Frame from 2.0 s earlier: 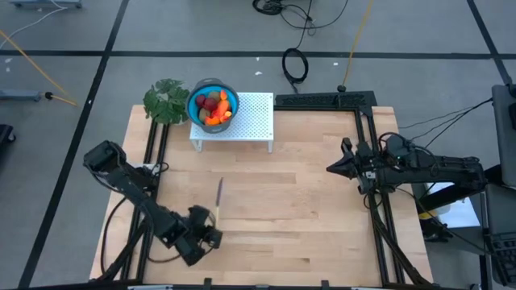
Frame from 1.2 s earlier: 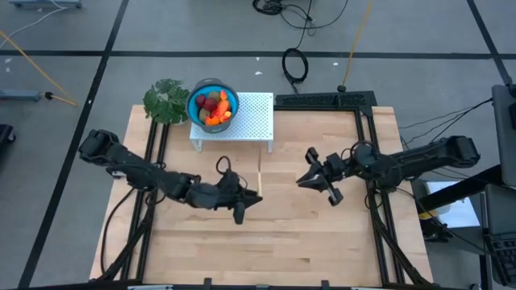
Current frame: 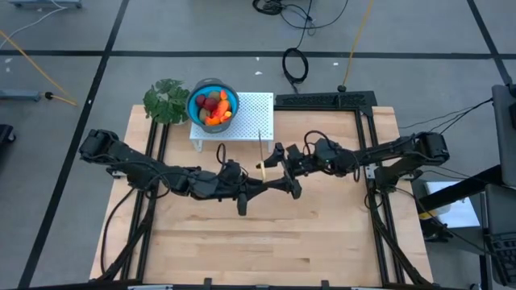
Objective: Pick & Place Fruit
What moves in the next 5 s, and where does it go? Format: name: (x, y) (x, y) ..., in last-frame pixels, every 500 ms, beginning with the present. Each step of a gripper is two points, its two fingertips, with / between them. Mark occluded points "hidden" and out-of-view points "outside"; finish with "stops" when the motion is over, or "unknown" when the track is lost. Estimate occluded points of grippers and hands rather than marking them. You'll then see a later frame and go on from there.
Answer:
knife with cream handle: (261, 158) (261, 157) (261, 157) (260, 158) (265, 150) (271, 140) (275, 129) (268, 120) (262, 113) stops
robot's left gripper: (267, 184)/(268, 187) (267, 183)/(268, 186) (267, 183)/(268, 186) (266, 180)/(268, 184) (262, 177)/(266, 185) (249, 175)/(255, 182) (238, 176)/(244, 183) (227, 176)/(231, 184) (214, 174)/(217, 182) (212, 177)/(213, 185) (212, 179)/(213, 187)
robot's right gripper: (263, 184)/(257, 168) (261, 181)/(257, 169) (260, 176)/(258, 173) (259, 176)/(258, 173) (264, 170)/(264, 167) (272, 156)/(273, 154) (274, 143)/(276, 141) (266, 140)/(268, 139) (258, 131)/(261, 131) (259, 125)/(261, 125) (255, 124)/(258, 124)

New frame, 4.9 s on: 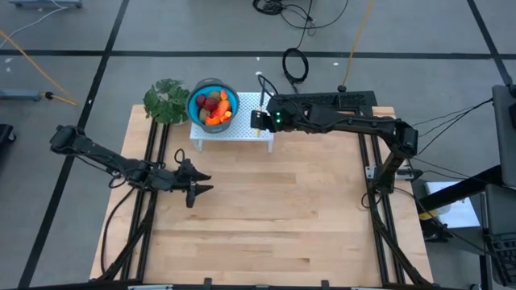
knife with cream handle: (261, 109) (260, 109) (257, 109) (257, 108) (253, 120) (249, 132) (250, 139) (250, 142) (249, 141) (248, 139) (246, 136)
robot's left gripper: (212, 179)/(213, 187) (213, 180)/(214, 188) (215, 169)/(216, 177) (213, 152)/(215, 159) (218, 139)/(223, 148) (237, 137)/(242, 147) (242, 135)/(246, 144) (241, 131)/(244, 139) (241, 125)/(245, 133) (244, 119)/(247, 125) (247, 123)/(247, 123)
robot's right gripper: (255, 122)/(258, 123) (255, 121)/(258, 121) (253, 126)/(256, 126) (256, 127)/(259, 125) (256, 131)/(259, 129) (253, 143)/(256, 140) stops

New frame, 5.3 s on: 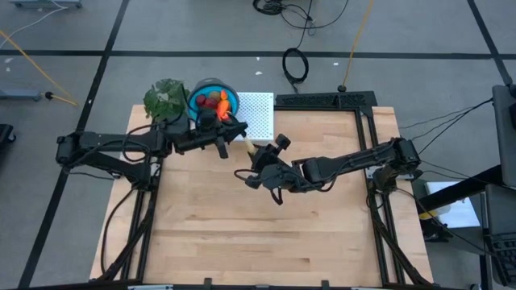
knife with cream handle: (244, 135) (246, 131) (249, 128) (254, 123) (262, 115) (262, 115) (263, 120) (263, 129) (268, 141) stops
robot's left gripper: (247, 123)/(247, 123) (247, 120)/(247, 120) (245, 115)/(245, 115) (260, 112)/(260, 112) (266, 105)/(266, 105) (265, 102)/(265, 102) (263, 104)/(263, 104) (269, 118)/(269, 118) (274, 133)/(274, 133) stops
robot's right gripper: (250, 151)/(254, 145) (251, 158)/(259, 147) (271, 160)/(277, 149) (280, 164)/(284, 157) (292, 165)/(294, 160) (294, 167)/(296, 163) (294, 168)/(296, 164) (289, 169)/(290, 164) (281, 167)/(282, 161) (273, 167)/(275, 158) (269, 161)/(271, 154)

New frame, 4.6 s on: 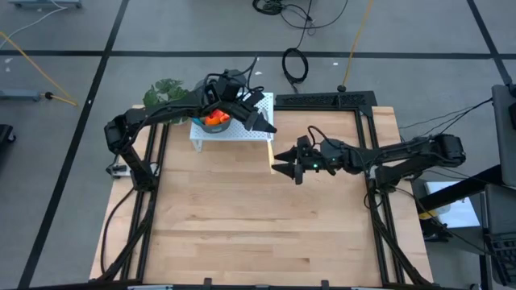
knife with cream handle: (268, 143) (269, 142) (270, 139) (271, 137) (273, 127) (272, 114) (268, 109) (266, 111) stops
robot's left gripper: (276, 131)/(276, 131) (276, 131)/(276, 131) (276, 130)/(276, 130) (277, 125)/(277, 126) (267, 111)/(269, 113) (261, 101)/(262, 105) (261, 115)/(261, 119) (250, 123)/(250, 127) (234, 124)/(234, 129) stops
robot's right gripper: (272, 166)/(274, 158) (269, 160)/(271, 154) (270, 157)/(270, 156) (270, 154)/(270, 153) (272, 145)/(272, 144) (273, 127)/(274, 127) (263, 125)/(264, 125) (265, 124)/(266, 124) (260, 126)/(261, 126) stops

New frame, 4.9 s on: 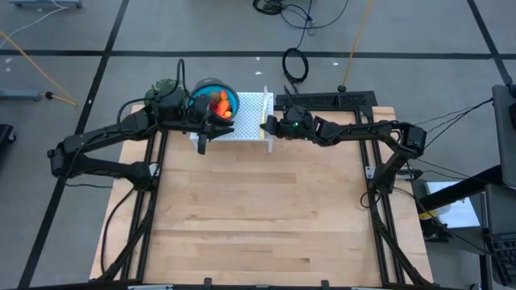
robot's left gripper: (234, 124)/(234, 129) (234, 124)/(234, 129) (234, 124)/(234, 129) (234, 124)/(234, 129) (234, 124)/(234, 129) (233, 130)/(233, 134) (227, 135)/(227, 140) (212, 139)/(211, 144) (211, 143)/(210, 148) stops
robot's right gripper: (260, 126)/(262, 126) (260, 127)/(261, 128) (260, 127)/(263, 128) (260, 126)/(263, 127) (260, 127)/(263, 128) (262, 138)/(262, 138) (260, 151)/(260, 151) (252, 149)/(252, 149) (253, 147)/(253, 147) (253, 144)/(253, 144) (254, 141)/(254, 141)

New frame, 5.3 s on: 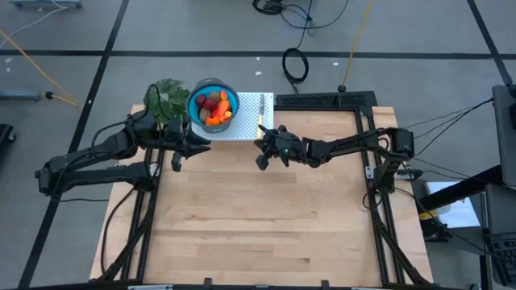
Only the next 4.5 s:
robot's left gripper: (211, 143)/(210, 148) (211, 143)/(210, 148) (210, 146)/(209, 151) (199, 145)/(199, 150) (197, 148)/(196, 153) (195, 152)/(195, 157) (201, 157)/(200, 161) stops
robot's right gripper: (254, 142)/(254, 142) (255, 142)/(255, 142) (261, 154)/(261, 154) (287, 152)/(287, 152) (308, 156)/(308, 156) (314, 160)/(314, 160) (315, 161)/(315, 161) (316, 159)/(316, 159) (317, 155)/(317, 155) (317, 155)/(317, 155)

